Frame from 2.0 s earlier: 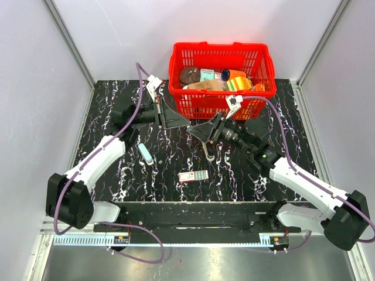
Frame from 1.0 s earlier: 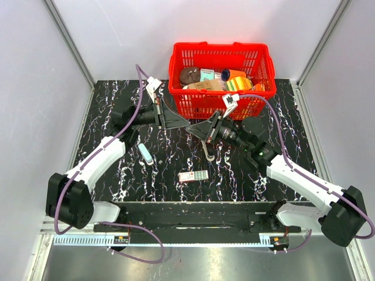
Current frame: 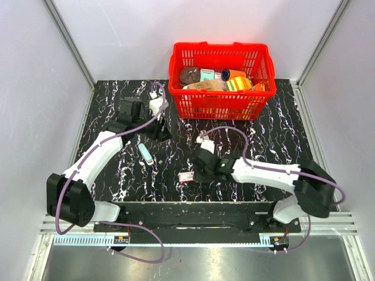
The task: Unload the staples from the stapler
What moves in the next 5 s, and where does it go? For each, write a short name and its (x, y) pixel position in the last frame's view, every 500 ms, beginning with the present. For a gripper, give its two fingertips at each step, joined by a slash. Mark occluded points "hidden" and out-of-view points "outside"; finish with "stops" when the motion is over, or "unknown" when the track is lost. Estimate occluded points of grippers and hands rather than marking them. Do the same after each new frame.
left gripper: (172, 136)/(163, 141) (166, 146)/(157, 150) (163, 149)/(155, 153) (163, 149)/(155, 153) (163, 149)/(155, 153) (164, 149)/(155, 153) (164, 150)/(155, 155) (164, 157)/(156, 162) (166, 162)/(160, 167) (167, 160)/(161, 166) (167, 160)/(161, 164)
right gripper: (195, 172)/(196, 174) (195, 173)/(196, 176) (196, 174)/(197, 176) (196, 174)/(198, 176) (197, 174)/(198, 176) (197, 174)/(199, 176) (197, 172)/(199, 177) (200, 169)/(201, 173) (210, 172)/(213, 177) stops

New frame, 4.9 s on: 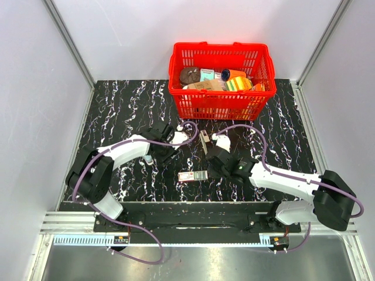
short silver staple strip: hidden (161, 162) hidden hidden hidden hidden (168, 162) hidden hidden hidden hidden

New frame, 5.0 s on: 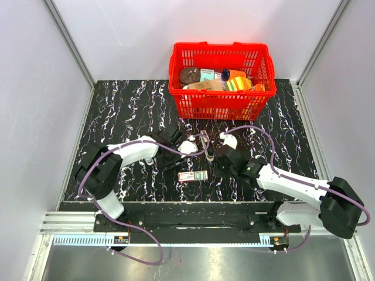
left gripper: (169, 166)/(165, 169) (168, 166)/(166, 167) (168, 165)/(166, 167) (168, 165)/(166, 167) (173, 155)/(171, 157) (194, 133)/(194, 135) (199, 128)/(199, 130) (198, 127)/(198, 129) stops
right gripper: (216, 172)/(218, 176) (216, 172)/(218, 176) (216, 172)/(218, 176) (216, 172)/(218, 176) (217, 169)/(220, 174) (203, 150)/(205, 154) (197, 141)/(198, 145) (195, 135)/(196, 139) (193, 132)/(194, 136) stops

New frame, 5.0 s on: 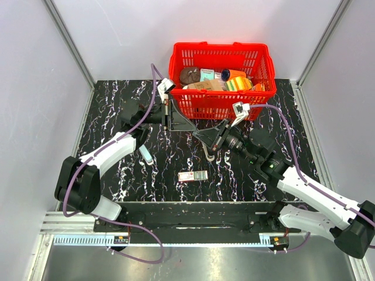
short silver staple strip: (195, 132) (197, 139) (207, 167) (204, 173) (203, 175) stops
left gripper: (196, 128)/(196, 131) (195, 125)/(194, 129) (183, 136)/(175, 140) (178, 151)/(170, 156) (177, 157)/(168, 162) (177, 157)/(169, 162) (178, 157)/(169, 163) (178, 157)/(169, 163) (178, 157)/(169, 163) (176, 159)/(167, 164) (173, 171)/(164, 175)
right gripper: (192, 132)/(193, 134) (196, 138)/(197, 140) (207, 165)/(208, 168) (204, 172)/(205, 174) (203, 174)/(204, 176) (202, 174)/(203, 176) (202, 174)/(203, 176) (202, 174)/(203, 176) (201, 173)/(203, 177) (202, 169)/(205, 173) (214, 172)/(216, 176)

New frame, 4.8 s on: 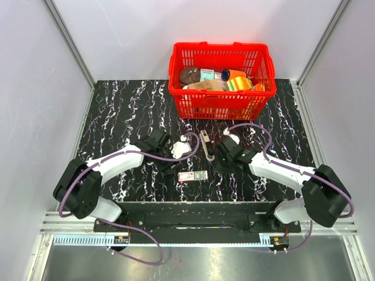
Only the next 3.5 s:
red and white staple box: (193, 176) (193, 176) (193, 176) (191, 176) (188, 176) (185, 177) stops
left gripper: (173, 170)/(163, 174) (173, 173)/(165, 177) (175, 174)/(168, 178) (177, 174)/(170, 178) (177, 174)/(171, 178) (176, 174)/(171, 179) (175, 173)/(169, 178) (173, 150)/(165, 155)
right gripper: (216, 169)/(219, 173) (211, 176)/(213, 179) (209, 175)/(210, 178) (204, 175)/(205, 178) (198, 175)/(199, 178) (193, 176)/(194, 179) (192, 175)/(194, 179) (197, 172)/(213, 178)

